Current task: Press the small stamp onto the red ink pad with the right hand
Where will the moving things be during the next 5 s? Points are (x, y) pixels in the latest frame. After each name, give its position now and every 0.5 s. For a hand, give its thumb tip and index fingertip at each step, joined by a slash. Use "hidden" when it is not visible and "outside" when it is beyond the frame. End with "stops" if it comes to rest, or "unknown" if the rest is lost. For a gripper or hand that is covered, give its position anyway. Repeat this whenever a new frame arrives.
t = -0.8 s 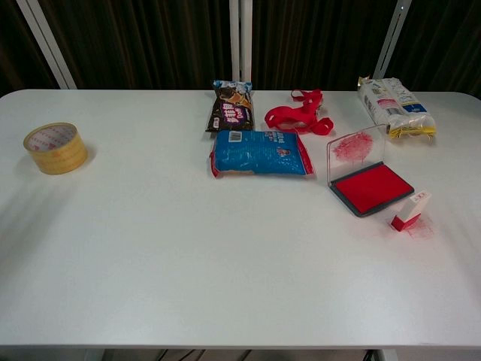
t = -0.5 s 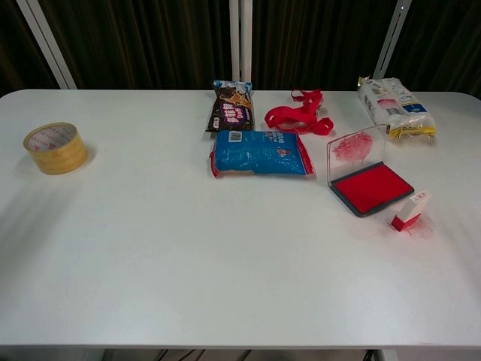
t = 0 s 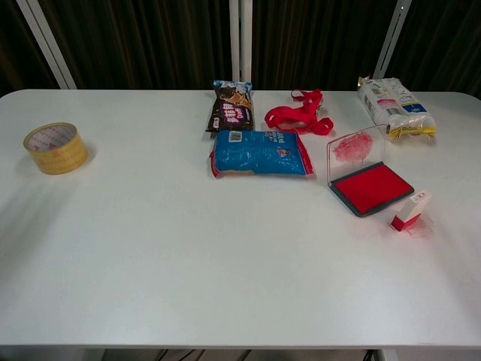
small white and red stamp: (410, 211) (410, 211) (410, 211) (410, 211) (410, 211) (408, 210) (407, 199) (399, 183) (387, 171) (383, 174) (397, 158)
right robot hand: outside outside (434, 214)/(392, 165) (422, 217)/(396, 187) (415, 217)/(395, 193) (411, 213)/(398, 199) (409, 202)/(398, 189) (401, 187)/(391, 175) (387, 175)/(378, 164) (383, 179)/(373, 168) (398, 161)/(388, 150)

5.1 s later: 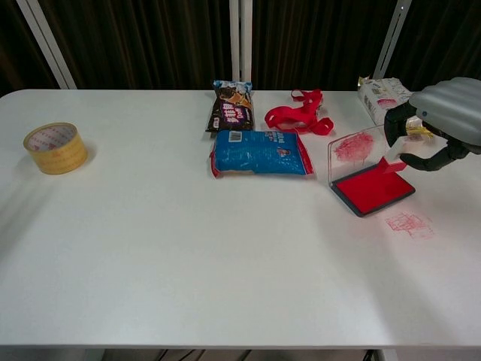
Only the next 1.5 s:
small white and red stamp: (400, 154) (429, 213) (425, 217) (425, 214)
right robot hand: (401, 156)/(392, 145) (431, 217)/(421, 205) (428, 220)/(416, 208) (430, 221)/(407, 203)

